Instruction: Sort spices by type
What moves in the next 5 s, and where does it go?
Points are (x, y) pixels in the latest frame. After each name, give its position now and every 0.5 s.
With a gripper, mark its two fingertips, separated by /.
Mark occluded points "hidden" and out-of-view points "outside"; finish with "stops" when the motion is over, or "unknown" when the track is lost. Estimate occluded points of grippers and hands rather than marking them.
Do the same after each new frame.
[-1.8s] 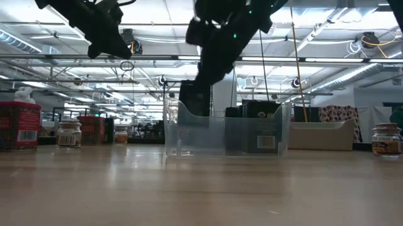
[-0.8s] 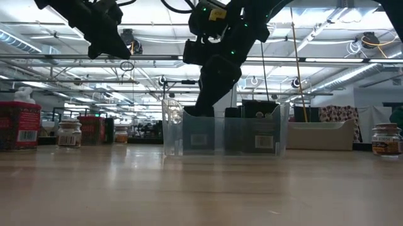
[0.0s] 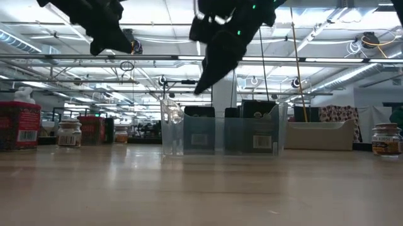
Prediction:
robot's left gripper: (132, 52)/(134, 49) (150, 53)/(152, 50) (138, 94)/(143, 92) (115, 101)/(119, 101) (109, 108)/(112, 108) (106, 118)/(109, 120) (107, 119)/(109, 120) (106, 119)/(107, 120) (104, 117)/(106, 118) (106, 108)/(106, 108) (109, 104)/(109, 104)
robot's right gripper: (197, 90)/(196, 92) (215, 42)/(217, 48) (238, 37)/(239, 45) (243, 39)/(242, 46) stops

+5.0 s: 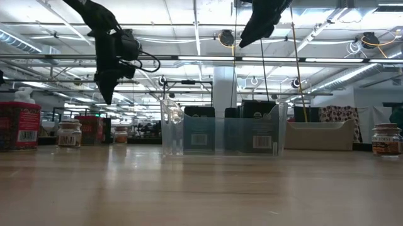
dark green spice tin: (103, 131) (103, 131) (103, 131) (103, 131) (102, 131) (101, 131) (101, 131) (99, 123) (110, 107) (142, 95) (161, 99)
robot's left gripper: (109, 104)/(109, 104) (106, 109)/(110, 109) (107, 115)/(111, 116) (106, 117)/(110, 117) (104, 119)/(108, 120) (98, 126)/(102, 127) (98, 126)/(101, 127) (97, 122)/(99, 123) (100, 92)/(103, 92) (135, 72)/(137, 68) (162, 100)/(163, 97)
robot's right gripper: (241, 39)/(240, 46) (241, 39)/(240, 46) (240, 39)/(240, 46) (240, 39)/(240, 46) (239, 38)/(239, 45) (238, 37)/(238, 44) (238, 37)/(238, 45) (238, 40)/(238, 46) (236, 38)/(236, 44) (233, 37)/(233, 43) (238, 45)/(238, 50)

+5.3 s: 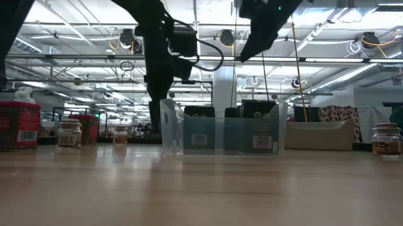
dark green spice tin: (162, 117) (159, 126) (159, 131) (159, 131) (159, 131) (159, 131) (159, 131) (159, 131) (159, 131) (160, 120) (161, 104)
robot's left gripper: (161, 114)/(162, 113) (158, 123)/(159, 122) (159, 122)/(160, 120) (159, 88)/(160, 84) (142, 53)/(145, 47) (132, 61)/(136, 53) (138, 55)/(140, 47) stops
robot's right gripper: (240, 58)/(241, 62) (234, 65)/(234, 70) (234, 65)/(234, 70) (229, 61)/(230, 66) (195, 64)/(198, 70) (160, 78)/(162, 84) (154, 105)/(157, 108) (156, 112)/(159, 114) (157, 115)/(160, 117) (159, 116)/(161, 117) (161, 87)/(163, 90)

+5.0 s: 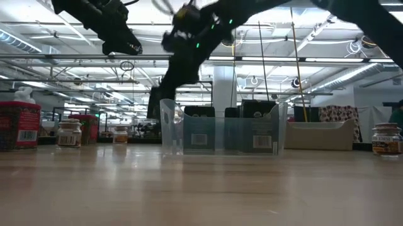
dark green spice tin: (161, 104) (187, 57) (197, 66) (196, 93) (197, 113) (198, 120) (203, 126) stops
robot's left gripper: (138, 55)/(140, 46) (141, 51)/(142, 42) (144, 47)/(145, 39) (144, 48)/(146, 38) (146, 51)/(147, 42) (146, 51)/(147, 42) (146, 51)/(147, 41) (146, 50)/(147, 41) (146, 50)/(147, 41) (147, 49)/(147, 39) (152, 41)/(151, 30)
robot's right gripper: (161, 87)/(163, 90) (191, 32)/(191, 37) (194, 41)/(194, 47) (193, 78)/(193, 81) (193, 93)/(194, 95) (195, 100)/(196, 102) (198, 105)/(199, 107) (198, 100)/(199, 103) (195, 87)/(196, 91) (204, 77)/(205, 83) (281, 47)/(279, 63)

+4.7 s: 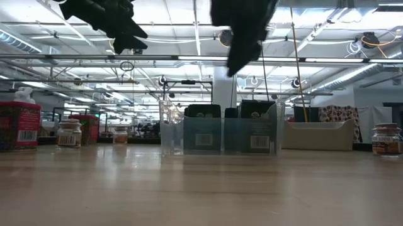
dark green spice tin: hidden hidden hidden hidden hidden hidden hidden hidden (278, 36) (215, 44) (210, 58)
robot's left gripper: (148, 47)/(147, 37) (157, 33)/(155, 21) (168, 18)/(165, 3) (175, 5)/outside (175, 6)/outside (175, 6)/outside (175, 6)/outside (175, 6)/outside (175, 8)/outside (170, 21)/(170, 6) (168, 25)/(167, 10)
robot's right gripper: (228, 69)/(229, 76) (334, 24)/(326, 48) outside outside outside outside outside outside (290, 17)/(289, 26) (228, 32)/(228, 38) (218, 36)/(218, 42)

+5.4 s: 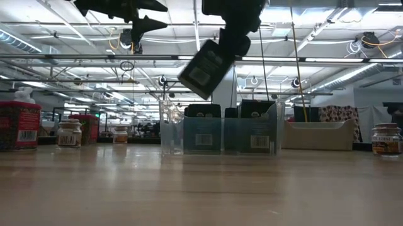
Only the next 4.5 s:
dark green spice tin: (206, 69) (204, 86) (203, 103) (207, 113) (212, 121) (217, 127) (217, 127) (247, 127) stops
robot's left gripper: (168, 26)/(168, 11) (167, 28)/(168, 13) (168, 21)/(166, 4) (168, 19)/(165, 1) (169, 14)/outside stops
robot's right gripper: (221, 55)/(220, 61) (218, 74)/(218, 78) (213, 92)/(216, 95) (218, 92)/(222, 99) (212, 58)/(215, 68) (238, 79)/(239, 80) (240, 102)/(240, 102) (224, 106)/(224, 106) (217, 84)/(217, 84) (227, 63)/(227, 63)

